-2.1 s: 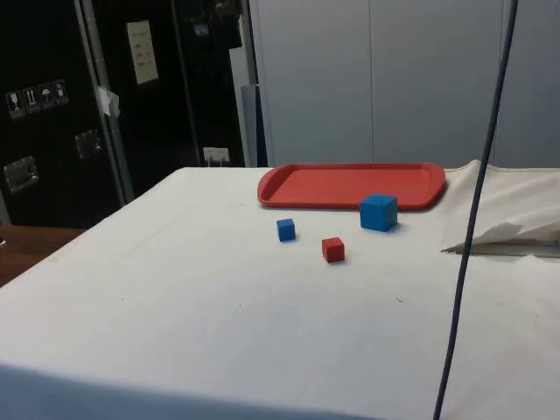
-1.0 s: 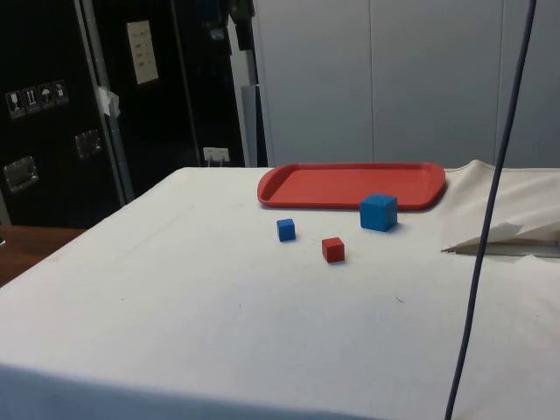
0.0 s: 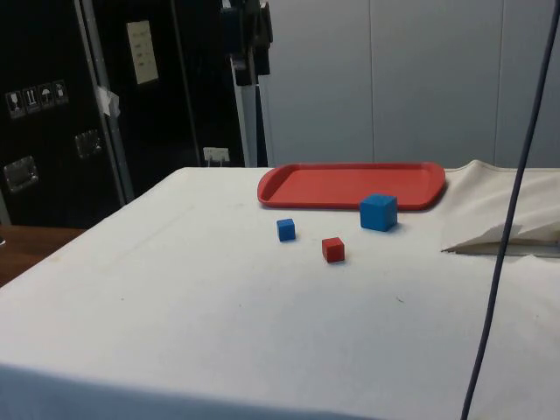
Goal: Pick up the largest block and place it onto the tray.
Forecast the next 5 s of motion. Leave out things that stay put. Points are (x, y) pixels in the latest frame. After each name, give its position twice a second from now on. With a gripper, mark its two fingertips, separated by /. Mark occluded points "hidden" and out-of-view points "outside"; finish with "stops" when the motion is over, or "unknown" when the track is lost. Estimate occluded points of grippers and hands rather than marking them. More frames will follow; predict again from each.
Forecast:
black robot gripper: (244, 83)/(263, 73) (266, 103)/(282, 90) (286, 120)/(300, 104) (308, 135)/(320, 119) (329, 151)/(340, 134) (339, 167)/(353, 148) (344, 180)/(361, 160) (354, 191)/(374, 170) (359, 198)/(380, 176) (364, 205)/(386, 182) (368, 211)/(392, 187)

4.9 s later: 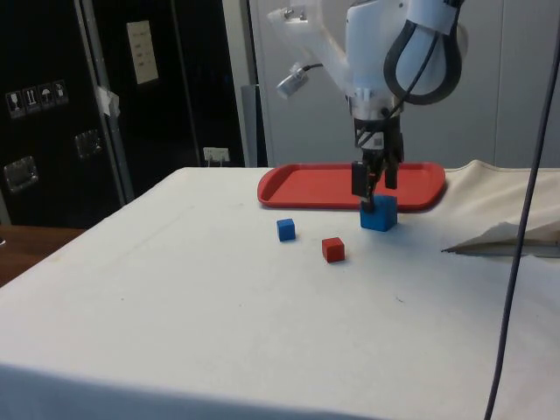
large blue block: (379, 213) (379, 213) (384, 208) (377, 206) (353, 189) (327, 177) (314, 169) (313, 165) (317, 164) (324, 163) (331, 163)
black robot gripper: (367, 210)/(391, 186) (369, 213)/(394, 191) (374, 213)/(390, 192) (367, 210)/(383, 188) (342, 194)/(359, 173) (317, 181)/(335, 161) (303, 173)/(322, 154) (303, 169)/(321, 150) (307, 167)/(325, 150) (313, 166)/(332, 150) (320, 167)/(338, 151)

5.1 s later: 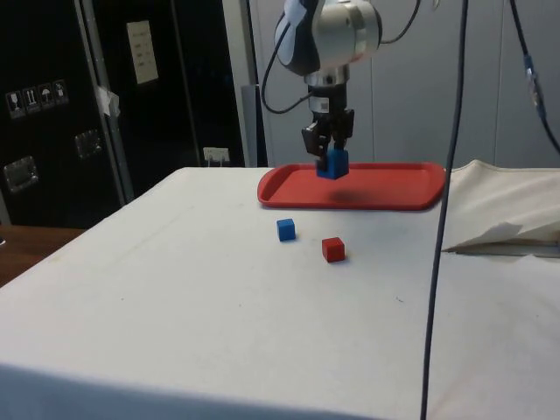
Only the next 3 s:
large blue block: (333, 164) (335, 166) (334, 171) (334, 176) stops
black robot gripper: (322, 167)/(339, 151) (325, 170)/(343, 155) (325, 173)/(342, 160) (324, 176)/(342, 163) (310, 164)/(332, 153) (297, 153)/(322, 142) (283, 141)/(312, 132)

